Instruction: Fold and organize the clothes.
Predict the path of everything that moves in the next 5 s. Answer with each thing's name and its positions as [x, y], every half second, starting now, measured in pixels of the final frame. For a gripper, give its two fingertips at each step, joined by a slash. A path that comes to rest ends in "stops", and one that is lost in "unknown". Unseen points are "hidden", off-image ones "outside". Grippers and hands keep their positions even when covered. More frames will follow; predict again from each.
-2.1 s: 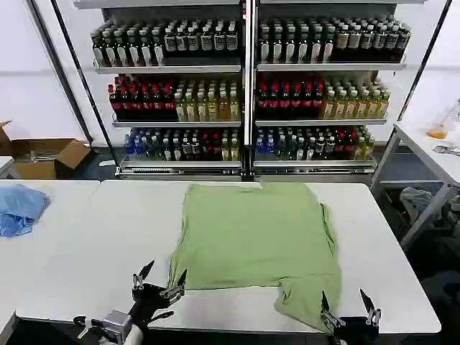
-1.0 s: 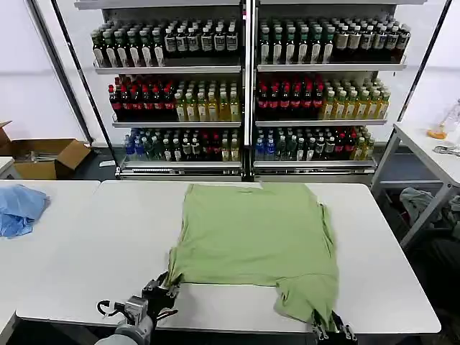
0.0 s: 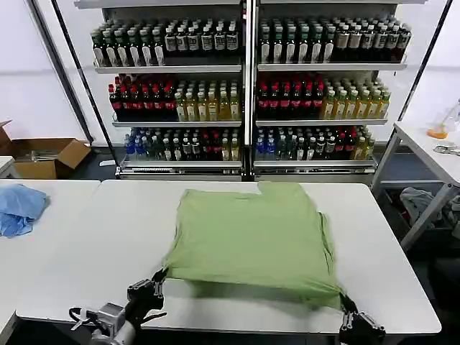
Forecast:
light green polo shirt: [255, 242] [258, 236] [258, 233] [257, 233] [257, 233] [257, 232] [255, 234] [254, 242] [257, 256] [259, 264] [259, 265]
robot's left gripper: [167, 265]/[168, 265] [172, 256]/[173, 257] [181, 248]/[182, 249] [169, 237]/[192, 247] [166, 246]/[190, 253] [181, 255]/[183, 255] [181, 259]/[182, 259] [180, 266]/[181, 266] [168, 279]/[192, 289] [151, 265]/[177, 276] [156, 235]/[180, 242]
robot's right gripper: [348, 279]/[348, 279] [348, 252]/[348, 252] [343, 237]/[343, 237] [318, 240]/[344, 235] [326, 259]/[353, 256] [331, 266]/[331, 266] [327, 268]/[327, 268] [333, 275]/[333, 275] [328, 297]/[357, 293] [335, 271]/[365, 266] [318, 234]/[344, 231]

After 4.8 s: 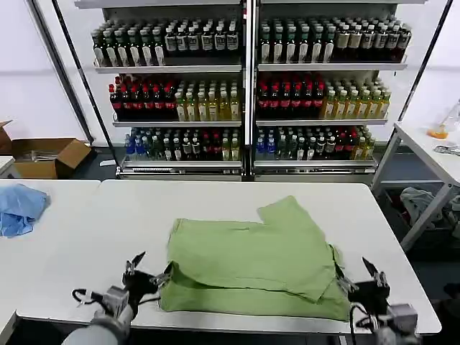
light green polo shirt: [259, 265] [259, 265] [259, 265] [259, 265] [259, 265] [259, 265] [258, 264] [258, 264] [257, 268] [257, 277] [257, 281]
robot's left gripper: [150, 246]/[175, 254] [163, 220]/[186, 227] [172, 215]/[193, 221] [183, 220]/[191, 222] [188, 223]/[189, 224] [188, 221]/[189, 221] [186, 215]/[187, 215] [182, 217]/[183, 217] [176, 225]/[177, 225] [175, 244]/[176, 245] [164, 251]/[188, 258]
robot's right gripper: [326, 246]/[354, 243] [310, 217]/[333, 215] [296, 204]/[317, 203] [286, 199]/[305, 199] [291, 203]/[291, 203] [290, 200]/[290, 200] [298, 195]/[298, 195] [315, 196]/[315, 196] [325, 212]/[325, 212] [331, 242]/[331, 242] [316, 254]/[342, 255]

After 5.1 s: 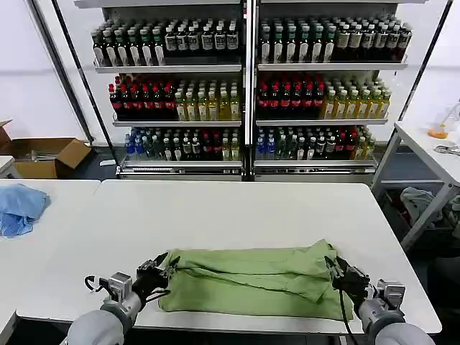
light green polo shirt: [257, 282] [257, 282] [255, 281] [253, 281] [206, 274] [173, 267] [193, 269] [203, 271] stops
robot's left gripper: [164, 252]/[187, 258] [158, 255]/[183, 258] [176, 265]/[177, 265] [173, 268]/[174, 268] [122, 248]/[122, 248] [116, 222]/[117, 221] [182, 233]/[183, 233] [213, 245]/[232, 240] [220, 245]/[240, 244] [164, 242]/[186, 241] [165, 254]/[186, 255]
robot's right gripper: [316, 256]/[342, 256] [310, 263]/[336, 263] [308, 266]/[334, 267] [311, 263]/[337, 264] [312, 260]/[338, 261] [311, 259]/[337, 260] [311, 258]/[337, 259] [312, 258]/[338, 258] [310, 257]/[335, 257] stops

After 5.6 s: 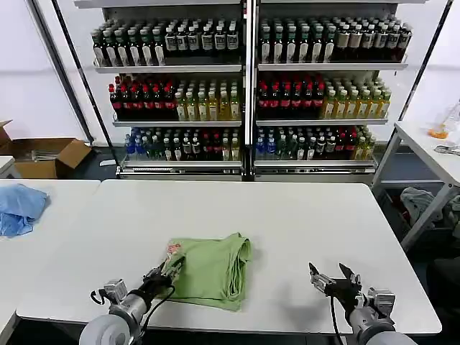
light green polo shirt: [203, 272] [203, 271] [144, 247] [121, 235] [167, 244] [216, 247] [247, 245] [252, 247] stops
robot's left gripper: [179, 258]/[180, 258] [177, 254]/[178, 254] [124, 224]/[124, 224] [122, 213]/[122, 213] [197, 239]/[198, 239] [245, 241]/[263, 247] [269, 214]/[293, 222] [230, 198]/[255, 203] [165, 207]/[192, 208] [152, 216]/[178, 216] [147, 220]/[174, 220]
robot's right gripper: [309, 260]/[335, 261] [310, 259]/[335, 259] [309, 256]/[335, 256] [310, 256]/[335, 256] [311, 254]/[337, 255] [314, 251]/[340, 252] [316, 242]/[344, 242] [313, 234]/[340, 233] [287, 236]/[310, 238] [279, 238]/[290, 240] [285, 238]/[285, 238]

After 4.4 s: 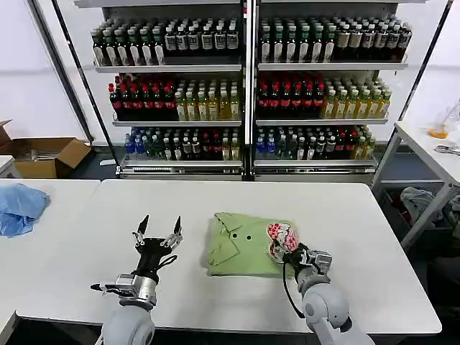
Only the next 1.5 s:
light green polo shirt: [252, 247] [252, 247] [262, 244] [263, 244]
robot's left gripper: [153, 214]/[179, 214] [148, 219]/[174, 219] [148, 221]/[175, 221] [152, 222]/[179, 224]
robot's right gripper: [275, 238]/[297, 241] [283, 238]/[283, 238] [283, 235]/[304, 238] [296, 225]/[321, 224]

